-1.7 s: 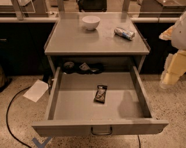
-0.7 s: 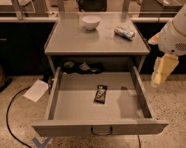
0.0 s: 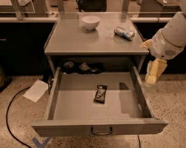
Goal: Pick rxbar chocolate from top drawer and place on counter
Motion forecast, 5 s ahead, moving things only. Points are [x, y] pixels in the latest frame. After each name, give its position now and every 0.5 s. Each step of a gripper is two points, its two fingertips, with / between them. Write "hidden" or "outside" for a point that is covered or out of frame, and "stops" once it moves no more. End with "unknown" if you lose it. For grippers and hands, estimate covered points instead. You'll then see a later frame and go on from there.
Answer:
robot gripper with yellow fingers: [140, 46]/[148, 85] [137, 48]/[146, 87] [129, 48]/[143, 87] [120, 48]/[139, 88] [114, 49]/[136, 87] [109, 52]/[132, 86] [105, 54]/[126, 85] [103, 56]/[123, 86] [98, 62]/[118, 90] [96, 68]/[115, 94] [94, 72]/[113, 98]

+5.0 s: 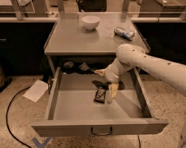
robot gripper with yellow fingers: [94, 72]/[113, 98] [91, 75]/[110, 100] [91, 76]/[110, 102] [93, 77]/[111, 102] [95, 78]/[112, 103] [97, 78]/[114, 102] [96, 77]/[115, 101] [94, 78]/[113, 100] [93, 82]/[109, 99] [93, 86]/[105, 98] [94, 89]/[101, 96]

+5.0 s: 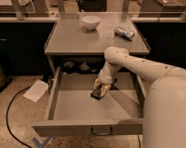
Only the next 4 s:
black rxbar chocolate bar: [99, 92] [98, 91] [101, 89] [105, 85] [110, 81] [114, 66] [115, 50] [113, 51] [107, 91]
robot gripper with yellow fingers: [94, 89]/[101, 96] [94, 89]/[101, 96] [98, 87]/[102, 92] [104, 84]/[106, 86] [110, 78]/[112, 81] [116, 63]/[119, 65] [117, 45]/[120, 48] [109, 29]/[112, 32] [87, 20]/[90, 23]

